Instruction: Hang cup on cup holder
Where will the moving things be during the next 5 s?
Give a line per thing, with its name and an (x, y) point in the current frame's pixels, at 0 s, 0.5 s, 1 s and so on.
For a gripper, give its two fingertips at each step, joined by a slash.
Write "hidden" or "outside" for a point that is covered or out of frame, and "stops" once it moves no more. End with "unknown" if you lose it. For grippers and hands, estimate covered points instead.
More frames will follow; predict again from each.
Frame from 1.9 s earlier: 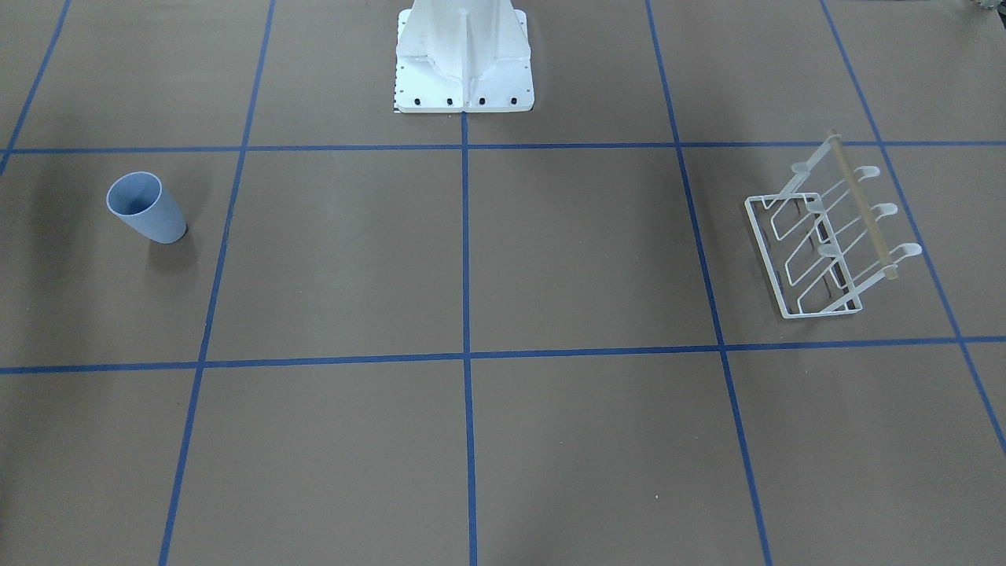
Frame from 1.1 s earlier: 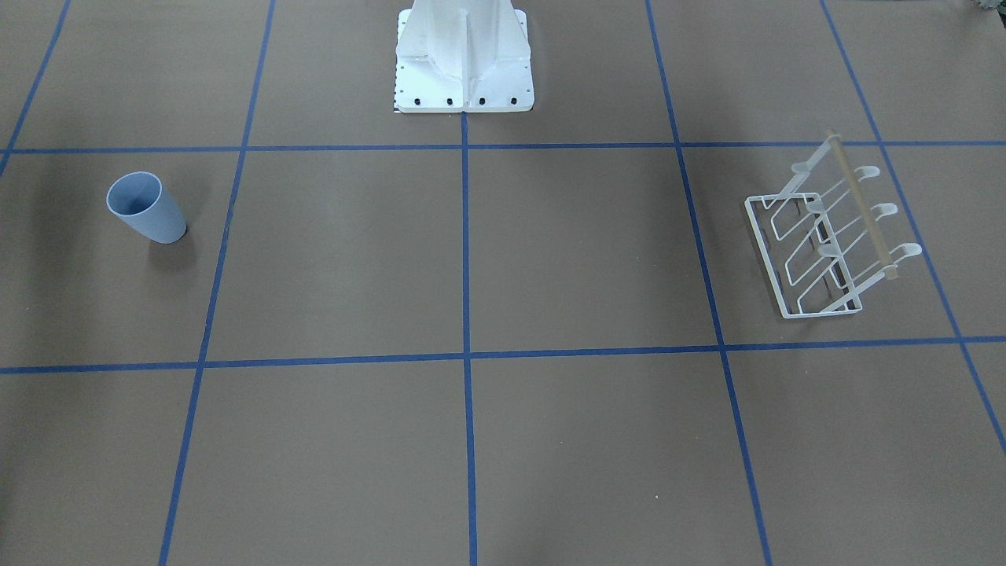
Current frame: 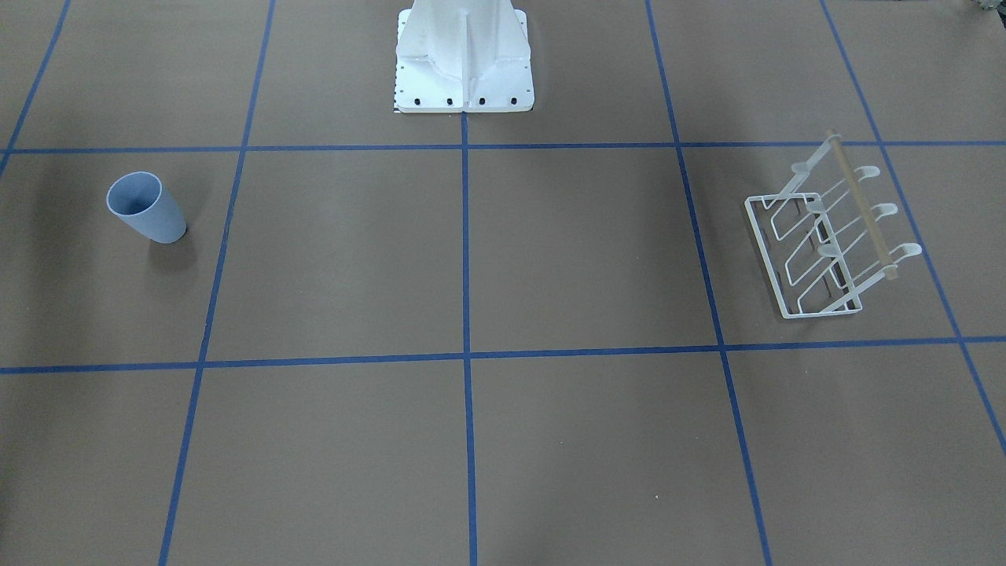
light blue cup: (148, 208) (148, 208) (148, 208) (148, 208) (148, 208) (148, 208) (148, 208) (148, 208) (148, 208) (168, 206) (209, 204)
robot's right gripper: outside outside outside outside (50, 190)/outside (102, 181)/(45, 201) (121, 188)/(64, 207) (130, 194)/(76, 212) (132, 202)/(98, 214) (124, 207)/(121, 207) (147, 194)/(144, 195)

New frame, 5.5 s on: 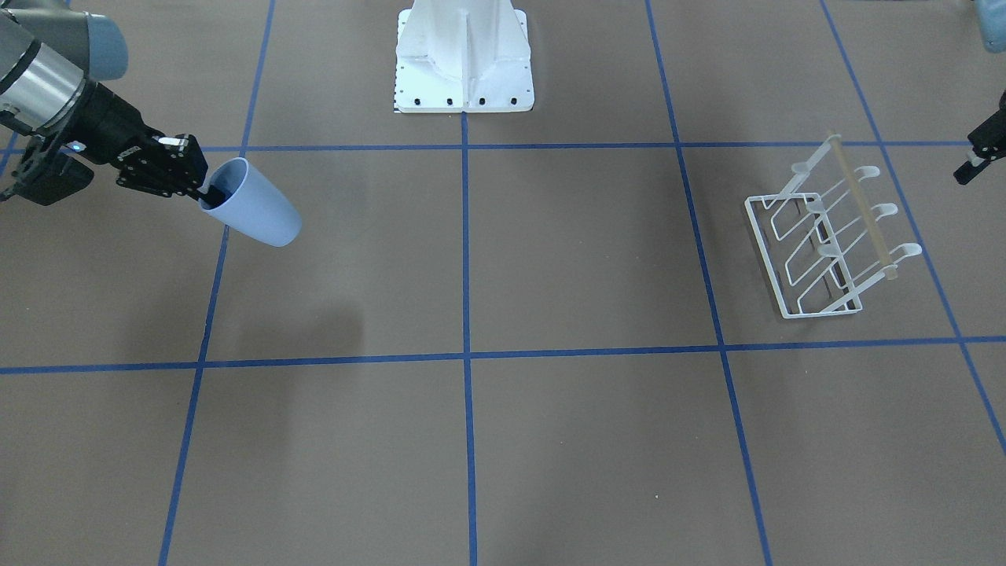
light blue cup: (251, 201) (335, 169) (413, 138) (427, 129) (441, 122) (450, 109) (457, 95) (464, 81) (469, 72) (473, 63) (477, 58)
robot's left gripper: outside/(965, 181) (896, 213)/(850, 195) (804, 205)/(765, 181) (726, 203)/(688, 175) (642, 198)/(623, 171) (599, 168)/(590, 144) (566, 144)/(558, 119) (536, 119)/(535, 91) (530, 110)/(531, 84) (524, 95)/(528, 68) (516, 86)/(522, 58)
robot's right gripper: (219, 204)/(217, 204) (330, 168)/(328, 168) (383, 144)/(381, 145) (400, 134)/(399, 135) (413, 128)/(411, 129) (419, 118)/(418, 119) (421, 115)/(421, 116) (440, 92)/(440, 94) (443, 81)/(443, 83) (452, 74)/(452, 75) (453, 67)/(453, 69)

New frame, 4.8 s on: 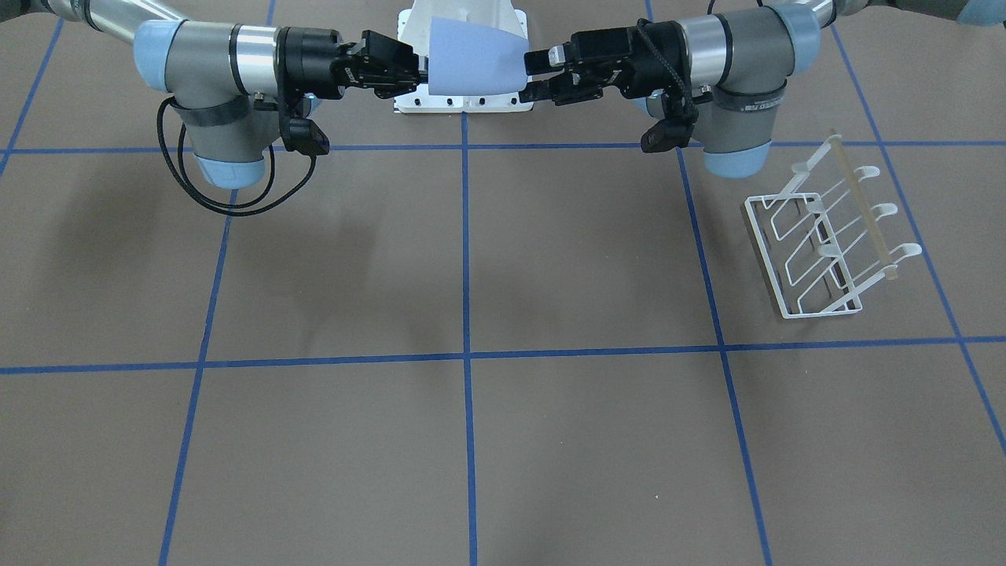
light blue cup: (476, 58) (477, 58) (478, 58) (479, 58) (483, 53) (490, 51) (580, 93) (687, 149) (803, 211) (903, 260) (935, 253)
robot's left gripper: (519, 89)/(525, 61) (512, 80)/(518, 52) (508, 75)/(513, 47) (506, 70)/(511, 41) (501, 66)/(504, 45) (506, 59)/(511, 38) (567, 84)/(580, 58) (750, 170)/(761, 143) (887, 242)/(875, 225) (939, 245)/(904, 233) (969, 236)/(922, 231)
robot's right gripper: (453, 66)/(453, 68) (455, 70)/(455, 71) (457, 68)/(457, 70) (459, 69)/(459, 70) (458, 66)/(459, 75) (431, 64)/(439, 95) (364, 99)/(377, 136) (251, 206)/(251, 246) (152, 273)/(118, 313) (67, 313)/(12, 344) outside

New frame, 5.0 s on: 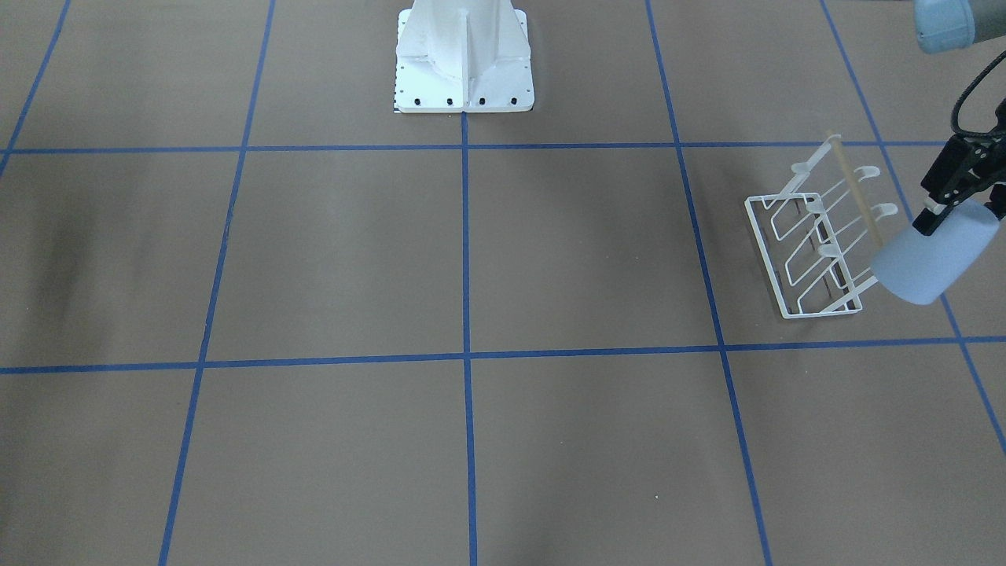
light blue cup: (934, 253) (944, 249) (898, 244) (857, 242) (847, 248) (837, 253) (827, 257) (817, 260) (808, 263) stops
robot's left gripper: (966, 236)/(920, 230) (974, 222)/(922, 226) (925, 222)/(874, 226) (890, 224)/(840, 227) (880, 230)/(832, 234) (873, 240)/(826, 244) (854, 244)/(809, 248) (857, 242)/(803, 247) (873, 229)/(811, 231) (994, 227)/(922, 218) outside

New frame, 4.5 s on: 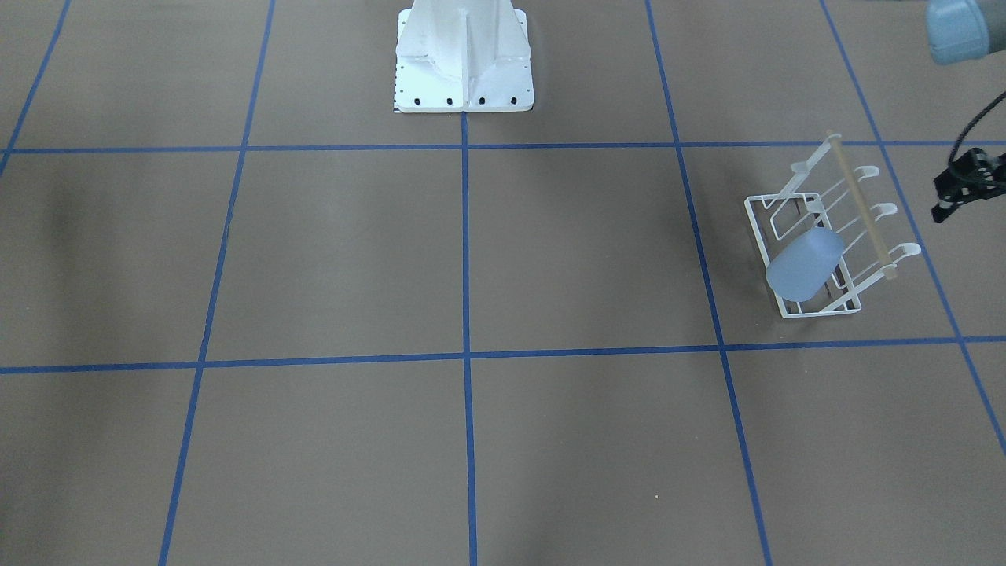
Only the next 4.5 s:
robot's left gripper: outside/(934, 218) outside outside outside/(999, 224) outside/(991, 223) outside/(1002, 216) outside/(1004, 216) outside outside outside

